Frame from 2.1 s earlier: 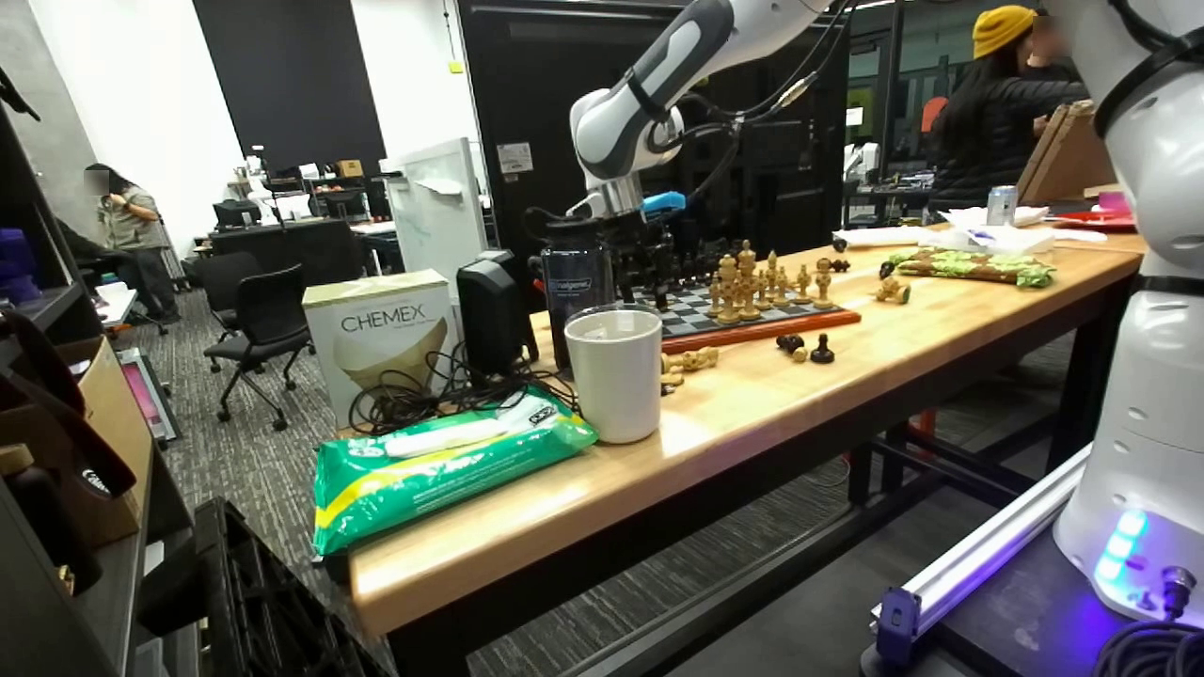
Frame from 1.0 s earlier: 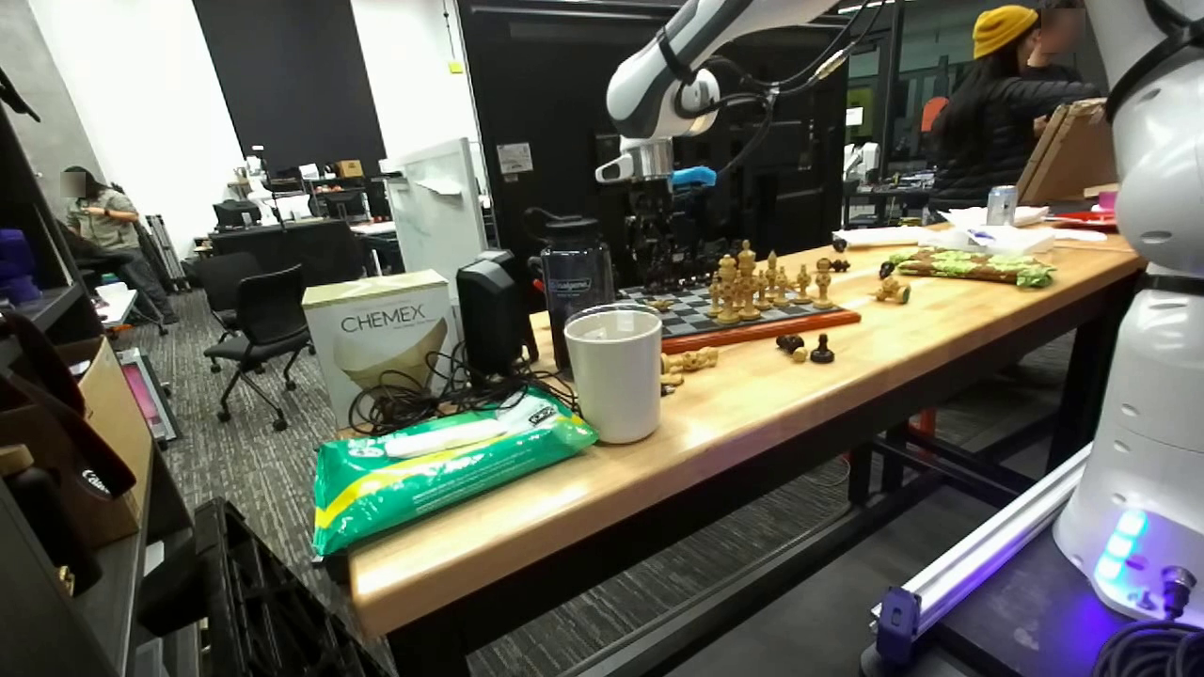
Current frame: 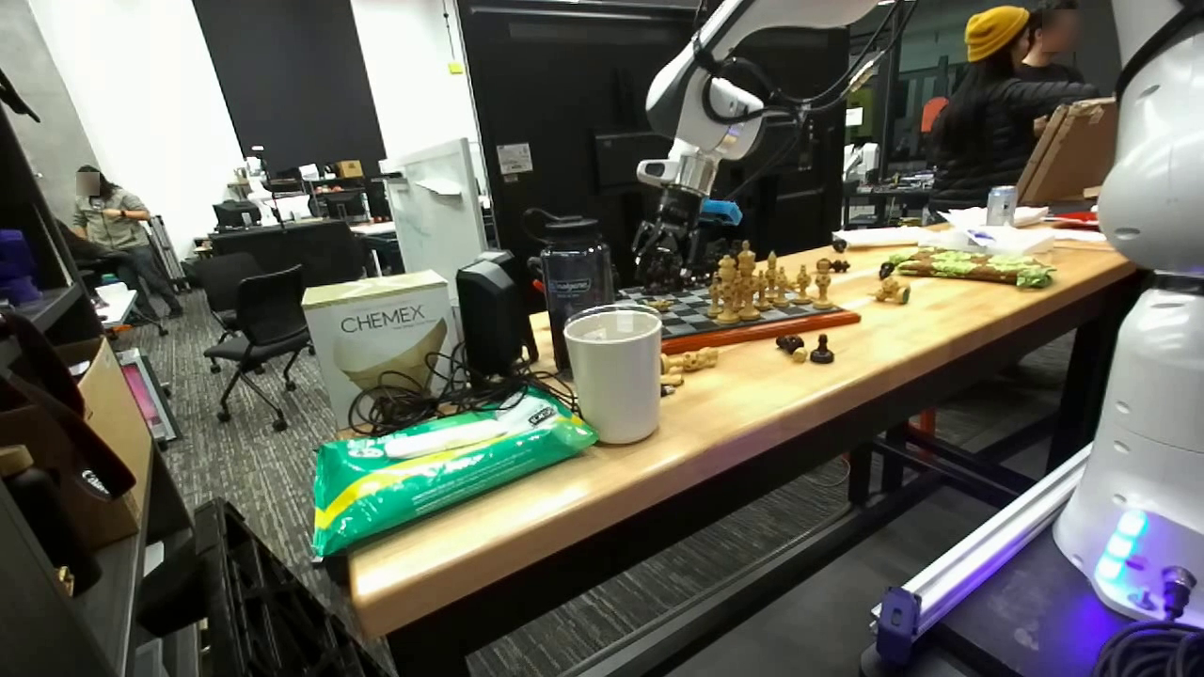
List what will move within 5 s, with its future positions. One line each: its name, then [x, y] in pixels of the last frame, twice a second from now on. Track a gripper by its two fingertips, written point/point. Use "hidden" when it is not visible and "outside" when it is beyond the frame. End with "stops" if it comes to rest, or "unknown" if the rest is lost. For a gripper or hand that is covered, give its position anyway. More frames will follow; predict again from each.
light wooden chess pawn: [660, 305] [660, 305] [660, 305] [660, 305] [661, 306] [660, 307] [658, 301] [664, 287] [679, 276] [692, 273] [697, 279]
gripper: [641, 281]/[675, 291] [645, 283]/[680, 293] [650, 287]/[684, 298] [650, 295]/[684, 305] [655, 307]/[676, 313] [657, 311]/[666, 314] [657, 307]/[667, 309] [666, 285]/[676, 285] [681, 266]/[691, 266] [696, 259]/[706, 260] [698, 267]/[707, 267]

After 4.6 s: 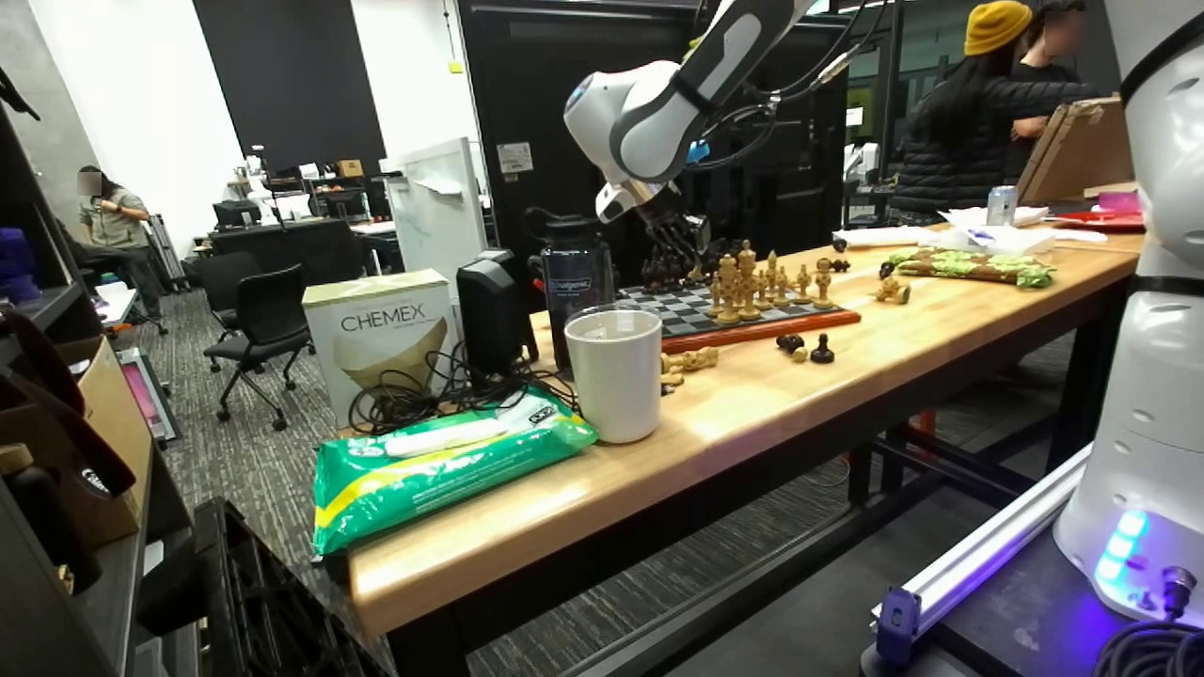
light wooden chess pawn: [694, 273] [698, 281] [703, 289] [709, 295] [707, 292] [707, 287] [706, 283] [705, 280] [705, 280] [706, 286] [709, 291]
gripper: [697, 261]/[707, 261] [697, 268]/[707, 269] [702, 272]/[711, 273] [703, 273]/[716, 277] [690, 270]/[718, 277] [681, 262]/[709, 270] [668, 263]/[696, 270] [671, 258]/[699, 264] [683, 257]/[712, 263] [695, 271]/[711, 275] [702, 274]/[706, 275]

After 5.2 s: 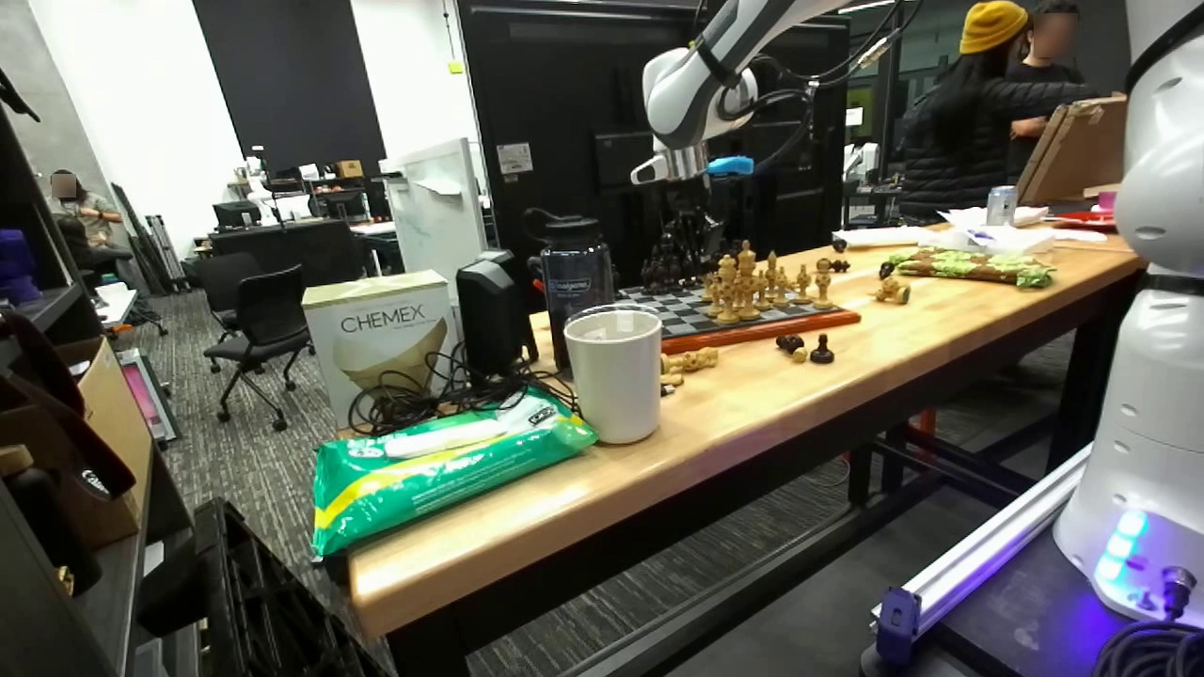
gripper: [701, 273]/[704, 274] [697, 269]/[703, 271] [700, 267]/[700, 267] [697, 262]/[708, 265] [696, 255]/[723, 260] [695, 259]/[726, 264] [700, 269]/[725, 272] [709, 273]/[716, 274] [701, 269]/[706, 270] [693, 261]/[698, 262] [690, 261]/[695, 261]

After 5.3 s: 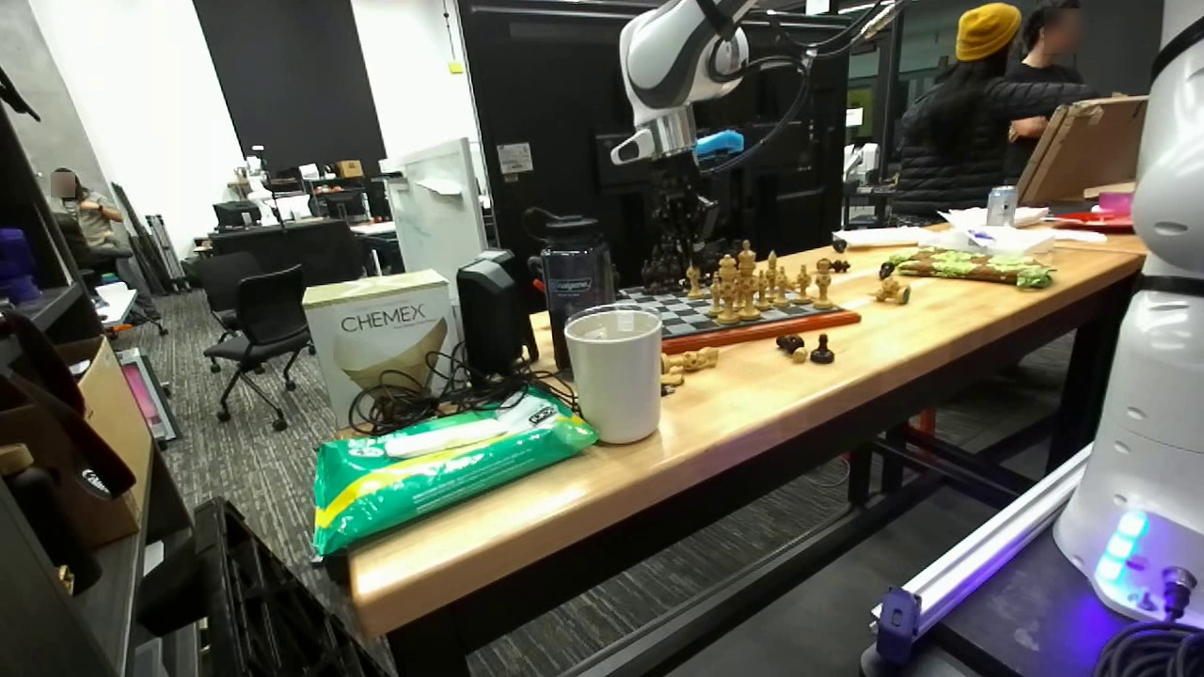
gripper: [693, 266]/[698, 266] [697, 274]/[702, 274] [696, 278]/[701, 278] [694, 279]/[699, 280] [694, 282]/[699, 283] [691, 284]/[702, 284] [681, 279]/[712, 280] [676, 271]/[716, 272] [677, 260]/[719, 257] [677, 244]/[727, 236] [684, 219]/[732, 214]

